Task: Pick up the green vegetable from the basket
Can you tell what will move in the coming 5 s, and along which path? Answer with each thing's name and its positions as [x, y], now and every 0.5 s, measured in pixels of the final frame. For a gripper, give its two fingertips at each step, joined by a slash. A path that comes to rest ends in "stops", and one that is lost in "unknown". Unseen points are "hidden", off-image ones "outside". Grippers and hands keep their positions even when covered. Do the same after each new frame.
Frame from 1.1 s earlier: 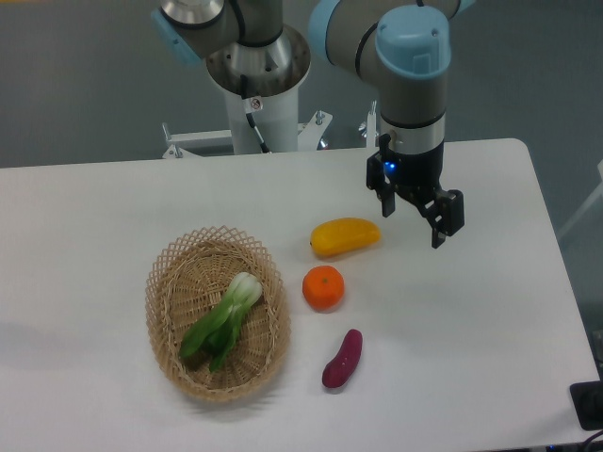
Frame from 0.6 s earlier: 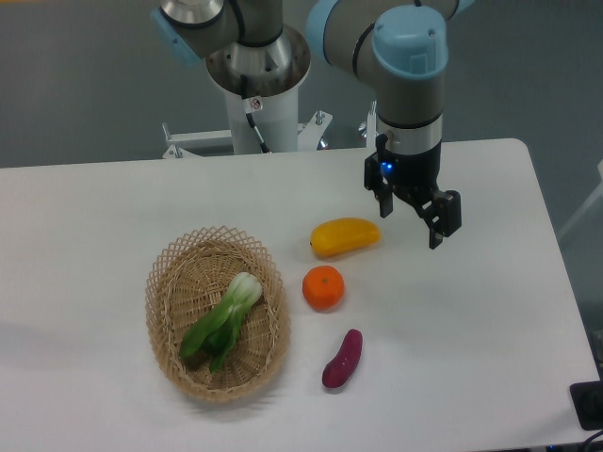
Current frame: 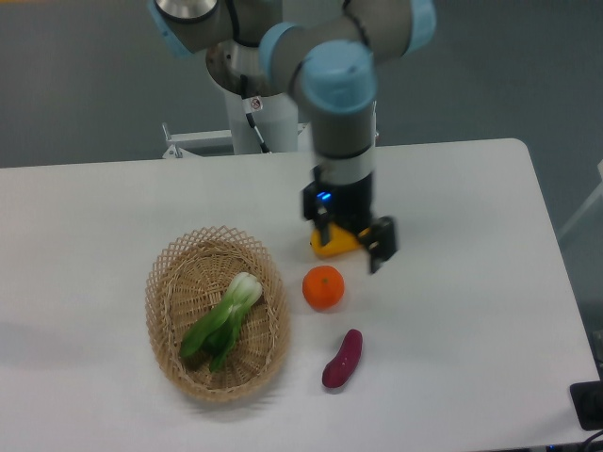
green bok choy: [221, 321] [221, 321] [221, 321] [221, 321] [221, 321] [221, 321] [221, 321] [221, 321] [233, 322] [248, 323] [318, 306]
gripper: [377, 267]/[330, 244] [302, 302]/[255, 278] [272, 311]/[230, 286] [253, 316]/[211, 292] [252, 317]/[211, 293] [249, 321]/[210, 300] [249, 322]/[211, 301] [242, 322]/[219, 309] [241, 323]/[219, 310] [267, 326]/[242, 313] [332, 316]/[304, 303]

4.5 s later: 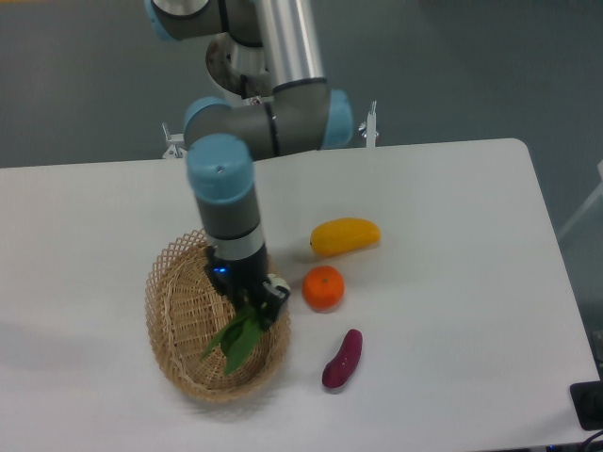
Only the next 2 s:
green bok choy: [248, 323] [318, 306] [388, 288] [400, 284] [409, 282]
gripper: [267, 326]/[242, 313] [332, 316]/[304, 303] [412, 292]/[386, 278] [434, 286]/[406, 272] [432, 287]/[404, 273]

